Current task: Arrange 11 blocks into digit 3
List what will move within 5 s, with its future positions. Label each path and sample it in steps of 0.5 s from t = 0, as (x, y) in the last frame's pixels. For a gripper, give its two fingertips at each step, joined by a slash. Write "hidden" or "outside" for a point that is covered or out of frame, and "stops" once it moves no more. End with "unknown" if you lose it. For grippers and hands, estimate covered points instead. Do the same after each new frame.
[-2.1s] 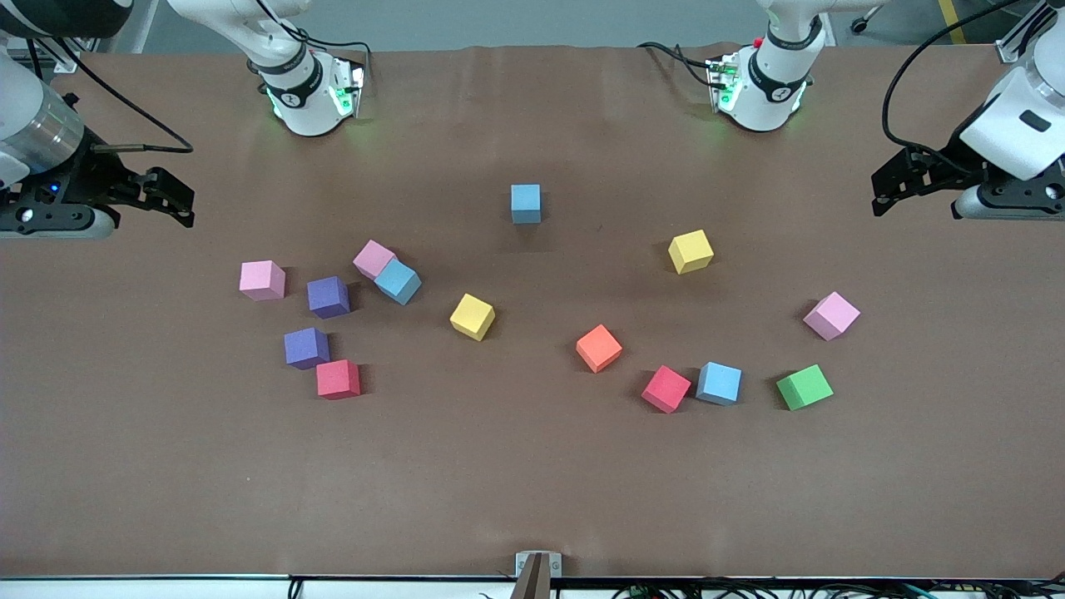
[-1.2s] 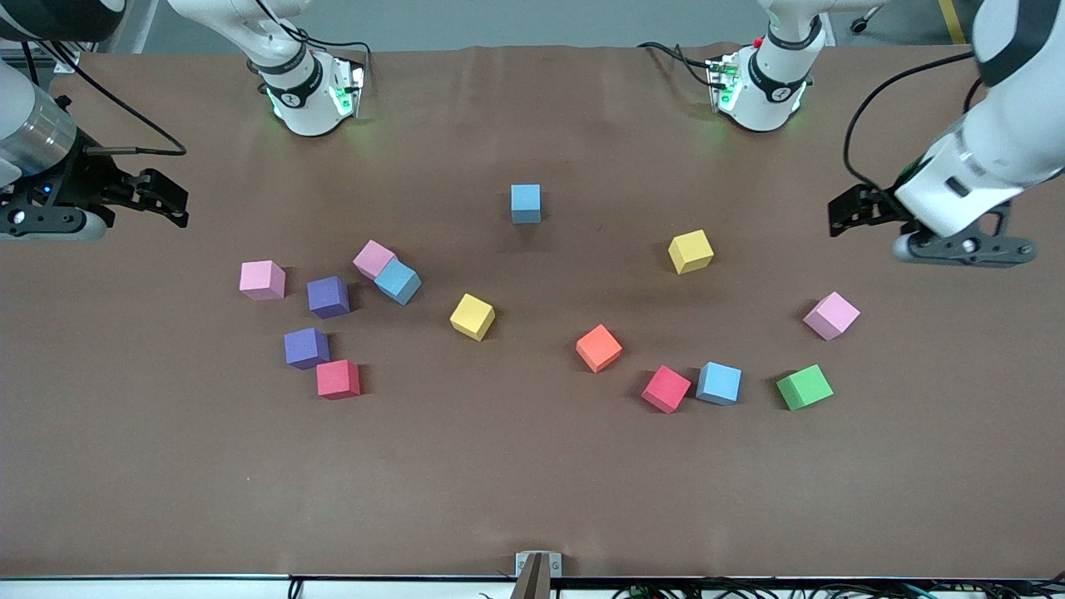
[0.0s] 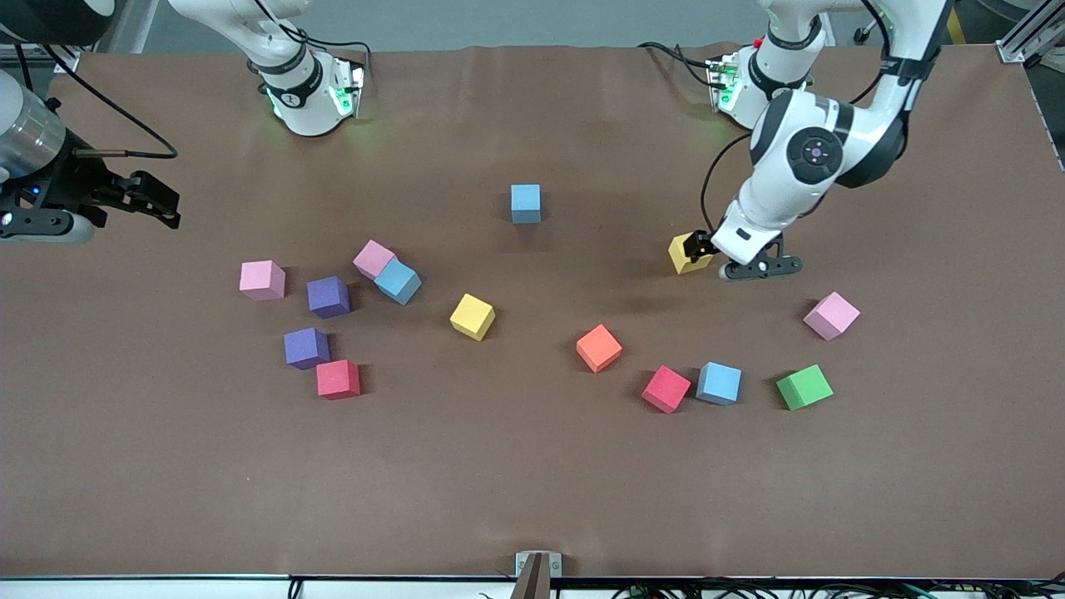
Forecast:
yellow cube: (691, 251) (691, 251) (690, 252) (679, 252) (639, 244) (613, 229) (587, 208) (578, 204) (566, 199) (560, 200) (556, 204)
robot's left gripper: (694, 259)/(738, 254) (687, 256)/(727, 246) (678, 263)/(715, 250) (675, 265)/(697, 254) (637, 255)/(653, 240) (618, 244)/(626, 223) (595, 220)/(596, 198) (587, 214)/(583, 192) (575, 206)/(570, 185) (572, 208)/(567, 187) (566, 215)/(561, 194)

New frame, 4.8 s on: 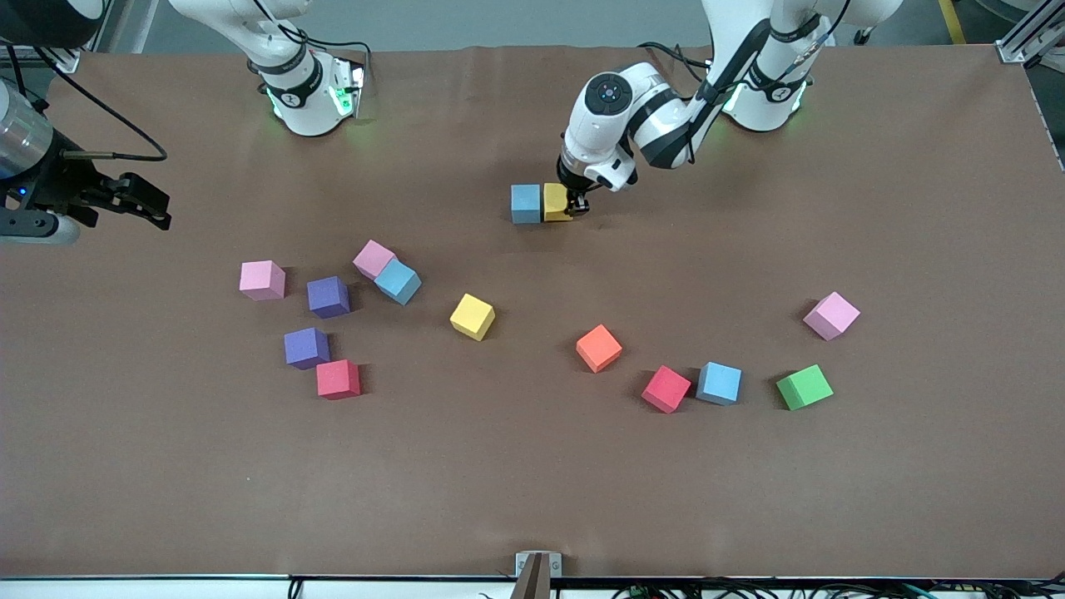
robot's left gripper: (568, 212)/(563, 190) (564, 216)/(560, 195) (564, 216)/(560, 195) (561, 215)/(556, 193) (559, 224)/(551, 187) (556, 223)/(549, 184) (561, 227)/(555, 186) (597, 276)/(595, 230) (641, 315)/(646, 267) (669, 350)/(683, 302) (690, 368)/(708, 321)

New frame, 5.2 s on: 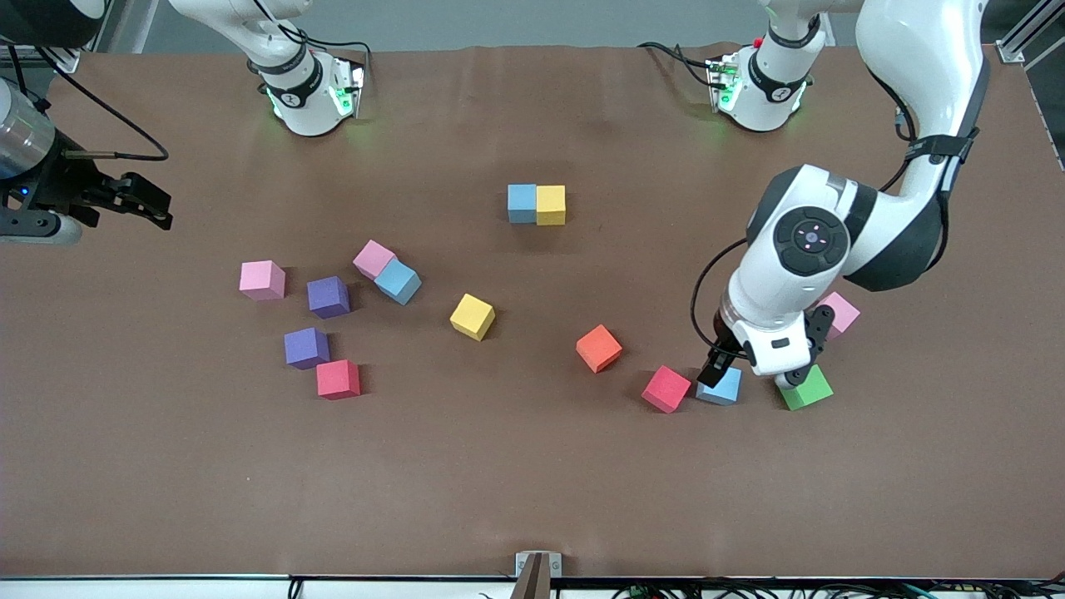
robot's left gripper: (708, 375)/(731, 331) (716, 392)/(745, 351) (729, 415)/(772, 387) (756, 413)/(811, 400) (784, 367)/(847, 353) (837, 325)/(907, 320) (906, 202)/(991, 204) (895, 179)/(973, 182) (885, 193)/(958, 194) (873, 219)/(944, 222) (861, 216)/(933, 222)
robot's right gripper: (99, 220)/(166, 223) (104, 220)/(171, 222) (138, 232)/(203, 231) (192, 251)/(252, 246) (251, 261)/(306, 251) (305, 281)/(353, 263) (346, 279)/(387, 254) (369, 291)/(402, 259) (383, 294)/(411, 262) (377, 291)/(402, 260) (386, 289)/(400, 266)

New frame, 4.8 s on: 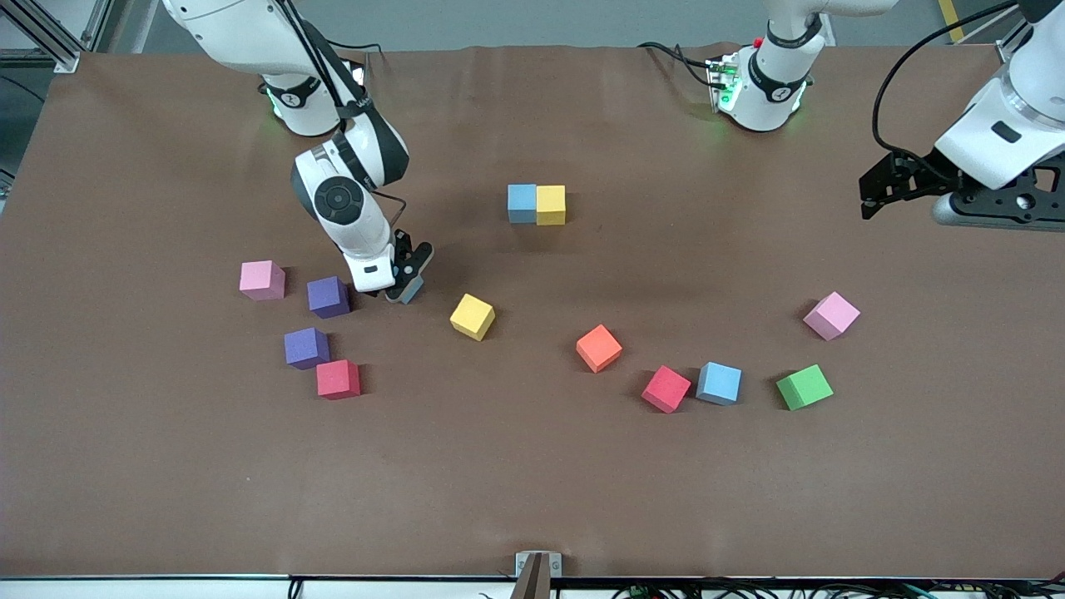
light blue cube: (401, 281) (418, 277) (450, 254) (468, 208) (483, 196) (491, 199) stops
robot's right gripper: (383, 288)/(400, 266) (399, 287)/(408, 264) (436, 263)/(441, 239) (455, 219)/(455, 195) (470, 204)/(471, 181) (479, 211)/(480, 188) (483, 209)/(483, 187) (485, 211)/(485, 189) (486, 215)/(486, 187) (474, 217)/(477, 180) (442, 254)/(456, 214)

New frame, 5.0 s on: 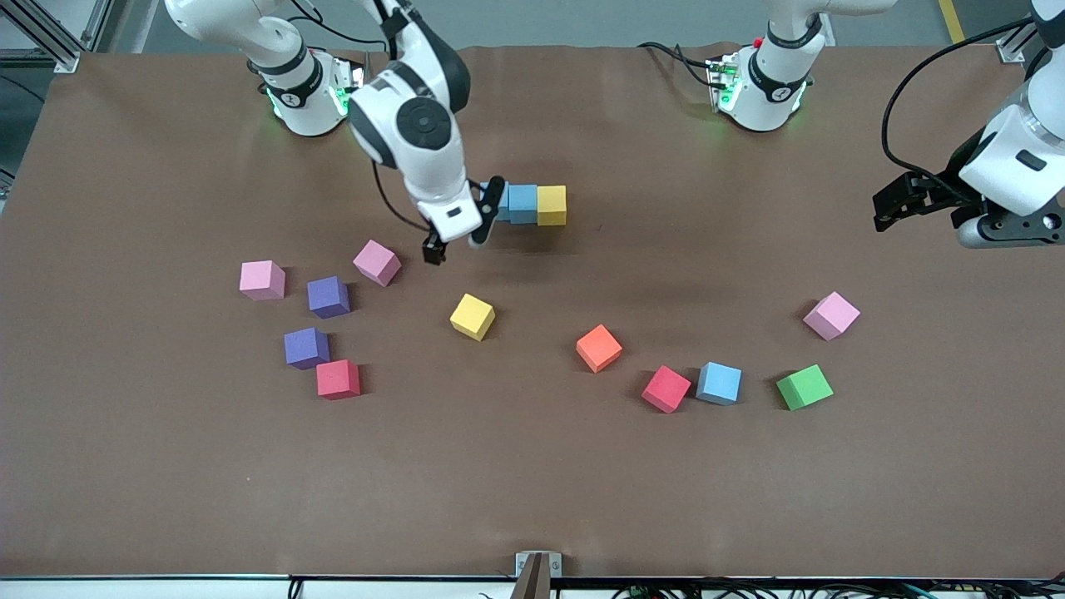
yellow cube: (473, 316) (473, 316) (473, 316) (473, 316) (473, 316) (473, 316) (471, 318) (480, 292) (489, 265) (494, 251) (496, 241)
robot's right gripper: (439, 259)/(454, 218) (439, 306)/(463, 267) (452, 326)/(480, 289) (457, 333)/(483, 298) (458, 336)/(483, 300) (464, 338)/(483, 308) (457, 338)/(476, 316) (451, 308)/(477, 295) (473, 271)/(500, 265) (479, 263)/(506, 259) (479, 247)/(505, 243)

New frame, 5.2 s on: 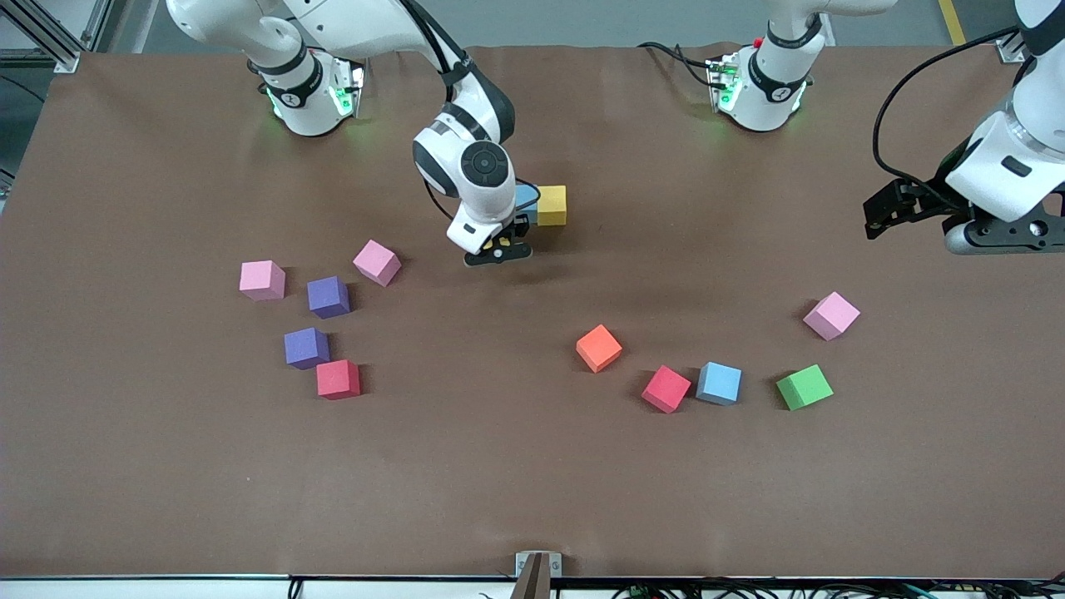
robot's right gripper: (481, 245)/(506, 241) (482, 243)/(507, 239) (482, 243)/(507, 238) (474, 241)/(513, 235) (472, 248)/(515, 242) (412, 297)/(459, 294) (346, 344)/(394, 332) (300, 385)/(347, 368) (303, 393)/(347, 377) (307, 392)/(351, 377) (323, 391)/(350, 381)

